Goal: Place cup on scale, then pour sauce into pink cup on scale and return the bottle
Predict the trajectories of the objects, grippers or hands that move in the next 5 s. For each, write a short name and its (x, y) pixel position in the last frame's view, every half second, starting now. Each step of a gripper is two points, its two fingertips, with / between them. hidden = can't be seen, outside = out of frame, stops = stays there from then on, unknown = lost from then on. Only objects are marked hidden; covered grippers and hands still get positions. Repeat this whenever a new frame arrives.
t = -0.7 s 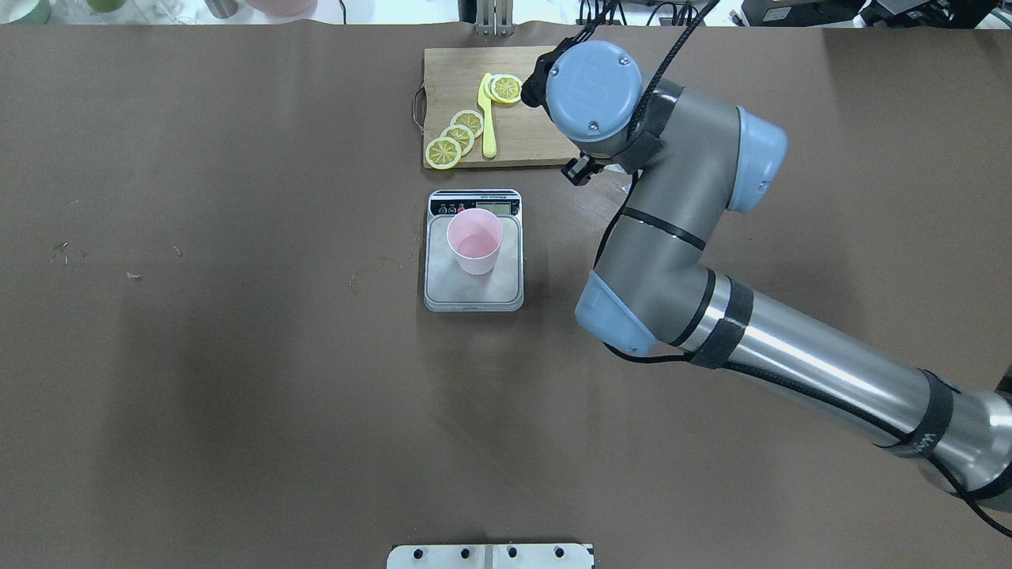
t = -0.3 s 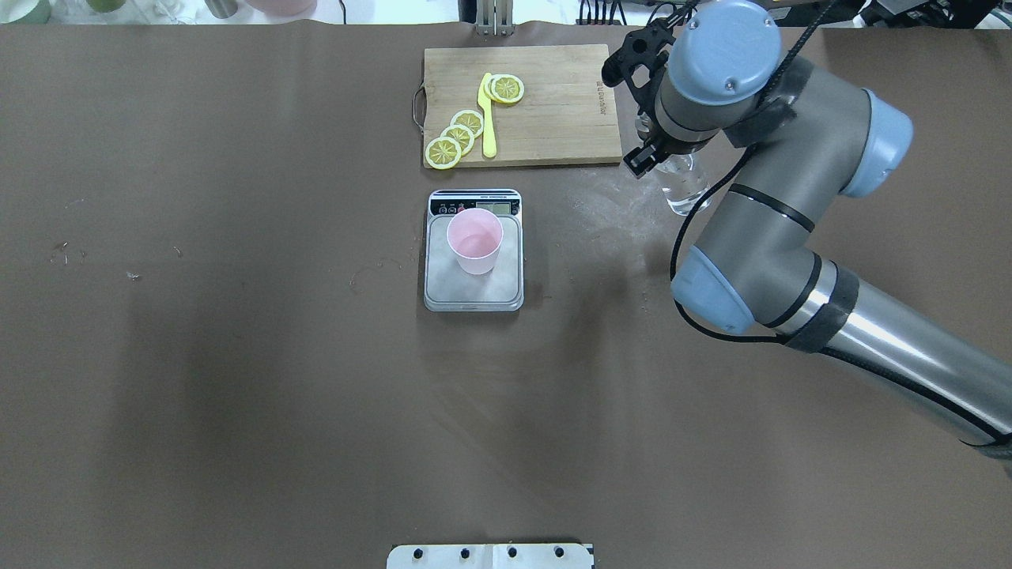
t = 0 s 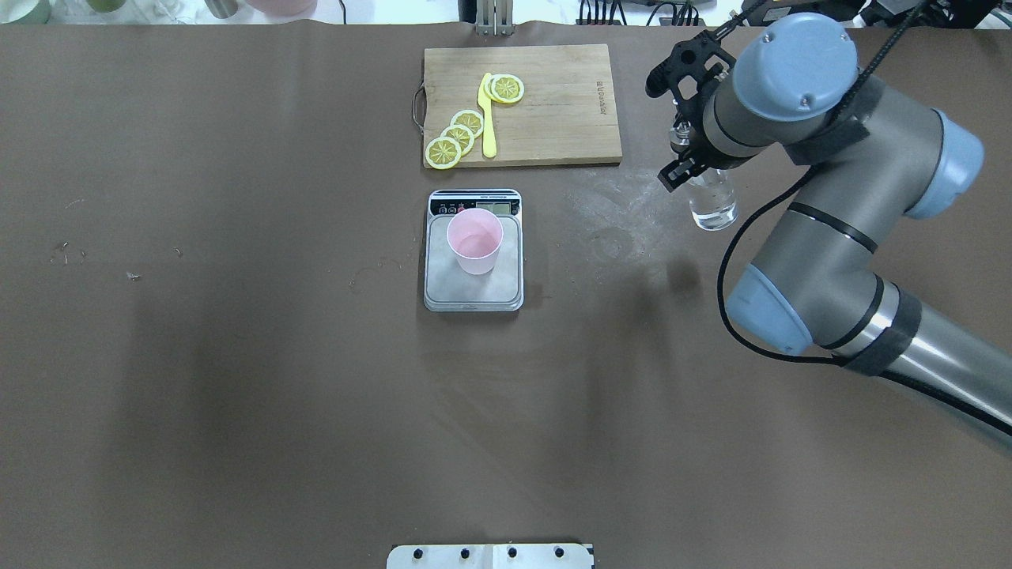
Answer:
clear glass bottle with metal spout: (702, 180) (735, 199) (751, 201) (751, 201) (748, 199) (748, 199) (749, 199) (751, 198) (755, 199) (759, 200) (764, 203)
robot's right gripper: (675, 178)/(711, 151) (711, 203)/(746, 179) (725, 203)/(759, 180) (728, 199)/(761, 179) (726, 199)/(759, 178) (726, 197)/(758, 177) (726, 195)/(760, 174) (723, 197)/(770, 168) (735, 200)/(782, 171) (764, 204)/(810, 177) (771, 209)/(817, 181)

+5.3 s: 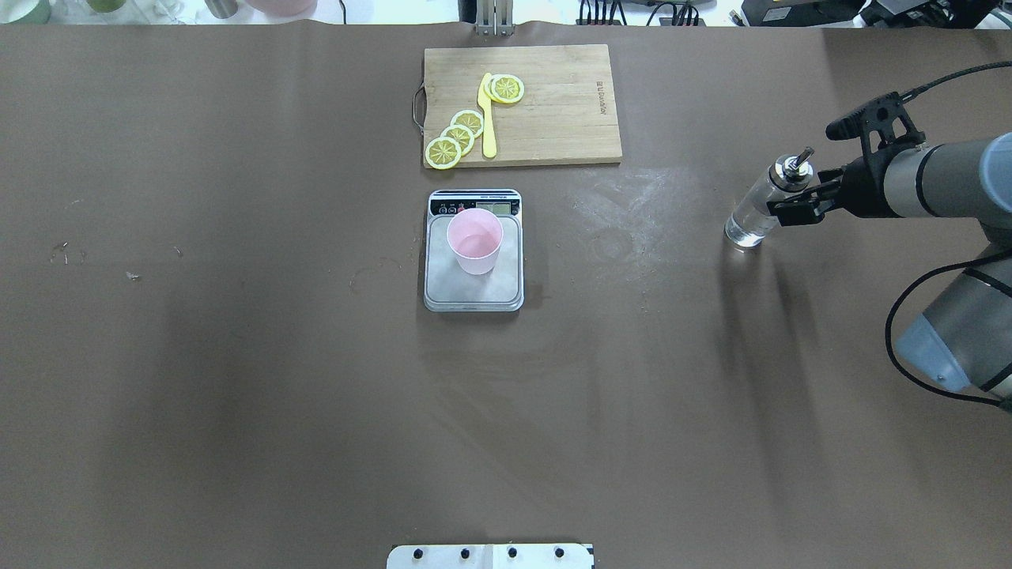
robot's right gripper: (770, 207)/(817, 180) (782, 219)/(830, 193) (800, 246)/(848, 220) (846, 268)/(893, 244) (924, 224)/(970, 205) (981, 151)/outside outside outside outside outside outside

